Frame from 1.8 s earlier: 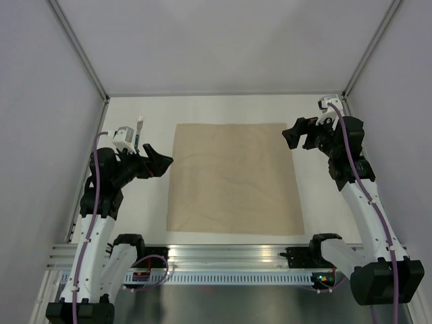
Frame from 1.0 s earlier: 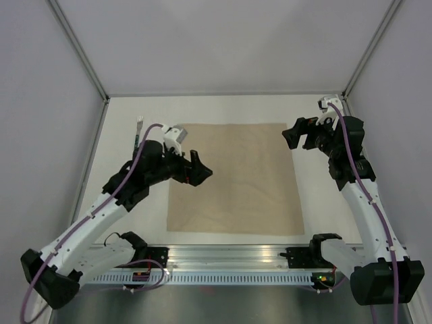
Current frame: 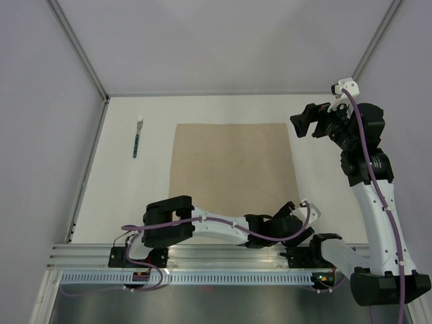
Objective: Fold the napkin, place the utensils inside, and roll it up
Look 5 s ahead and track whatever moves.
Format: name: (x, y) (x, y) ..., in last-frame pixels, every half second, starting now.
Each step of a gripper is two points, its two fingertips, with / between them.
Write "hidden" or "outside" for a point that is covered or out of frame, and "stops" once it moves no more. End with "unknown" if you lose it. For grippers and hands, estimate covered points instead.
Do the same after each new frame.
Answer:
beige cloth napkin: (234, 179) (234, 179) (234, 179) (234, 179) (234, 179) (233, 178) (231, 177) (229, 175) (224, 171) (217, 167) (212, 163)
robot's left gripper: (291, 218)/(302, 233) (297, 223)/(305, 235) (296, 225)/(302, 235) (300, 232)/(301, 235) (296, 227)/(296, 227) (293, 221)/(293, 221) (284, 208)/(284, 208) (269, 189)/(269, 189) (251, 164)/(251, 164) (222, 142)/(222, 142) (202, 133)/(202, 133)
robot's right gripper: (293, 116)/(317, 110) (293, 117)/(317, 111) (293, 118)/(318, 111) (293, 118)/(318, 112) (293, 118)/(318, 112) (293, 119)/(317, 112) (292, 119)/(316, 113) (289, 121)/(312, 115) (286, 122)/(308, 116) (283, 119)/(304, 114) (281, 121)/(301, 115)

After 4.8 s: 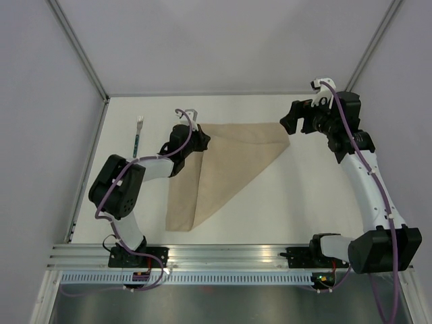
beige cloth napkin: (213, 164) (211, 162) (208, 161) (207, 159) stops
robot's left gripper: (210, 137)/(210, 137) (195, 127)/(195, 127) (189, 121)/(189, 121) (184, 119)/(184, 119) (180, 117)/(180, 117) (179, 116)/(179, 116) (177, 116)/(177, 116) (177, 117)/(177, 117) (173, 115)/(175, 115) (153, 118)/(161, 114) (127, 133)/(138, 128)

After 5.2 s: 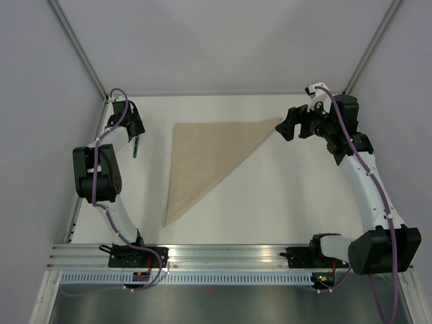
green-handled fork: (138, 137) (138, 137) (138, 137) (138, 135) (145, 130) (191, 139) (223, 159) (228, 165) stops
robot's left gripper: (128, 133)/(139, 130) (131, 137)/(141, 134) (134, 140)/(140, 138) (137, 140)/(137, 140) (140, 131)/(141, 131) (201, 143)/(202, 143) (222, 161)/(222, 161) (226, 167)/(227, 167) (226, 168)/(226, 168) stops

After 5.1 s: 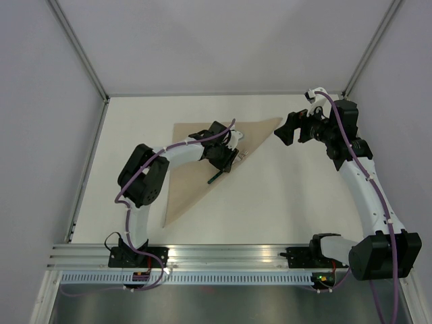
robot's left gripper: (223, 166)/(229, 171) (223, 152)/(231, 158) (164, 109)/(180, 109) (142, 120)/(159, 120) (143, 125)/(160, 125) (143, 127)/(160, 126) (144, 130)/(160, 129) (144, 131)/(161, 130) (146, 132)/(163, 131) (147, 129)/(163, 129) (154, 125)/(170, 125)
robot's right gripper: (276, 131)/(294, 122) (275, 131)/(294, 122) (240, 148)/(255, 135) (187, 209)/(192, 190) (171, 227)/(173, 212) (164, 231)/(165, 218) (166, 231)/(168, 218) (166, 226)/(167, 217) (165, 219)/(165, 217) (167, 209)/(167, 209) (183, 179)/(183, 179)

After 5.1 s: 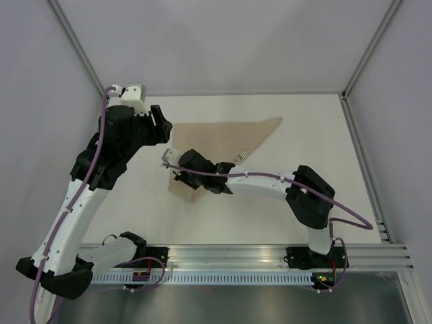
beige cloth napkin: (209, 154) (215, 149) stops
robot's left gripper: (155, 124)/(171, 124) (162, 120)/(178, 120) (167, 119)/(182, 119) (171, 118)/(185, 118) (173, 120)/(187, 120) (175, 122)/(189, 122) (176, 122)/(190, 122) stops
robot's right gripper: (187, 175)/(187, 175) (221, 150)/(221, 150) (237, 141)/(237, 141) (242, 142)/(242, 142) (242, 149)/(247, 145) (253, 133)/(265, 127) (273, 122)/(284, 124) (275, 120)/(284, 124) (276, 120)/(281, 122) (277, 123)/(277, 123) (265, 114)/(265, 114)

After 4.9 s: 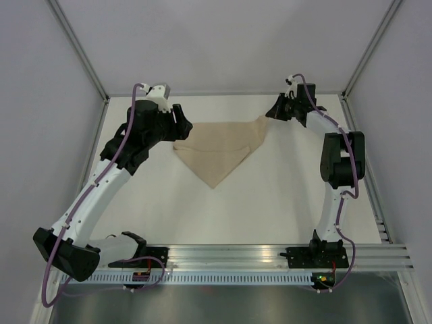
robot's left gripper: (177, 125)/(191, 125) (178, 125)/(191, 125) (177, 125)/(191, 125) (177, 125)/(191, 125) (178, 126)/(192, 126) (180, 128)/(193, 128) (182, 129)/(196, 129) (180, 128)/(194, 127) (170, 139)/(176, 136) (165, 159)/(165, 159) (168, 159)/(168, 159)
robot's right gripper: (267, 115)/(267, 115) (240, 121)/(240, 121) (220, 144)/(220, 144) (215, 162)/(215, 162) (216, 171)/(216, 171) (214, 176)/(216, 172) (214, 186)/(215, 181) (207, 172)/(209, 167) (230, 125)/(234, 121) (240, 137)/(244, 134) (244, 140)/(248, 138)

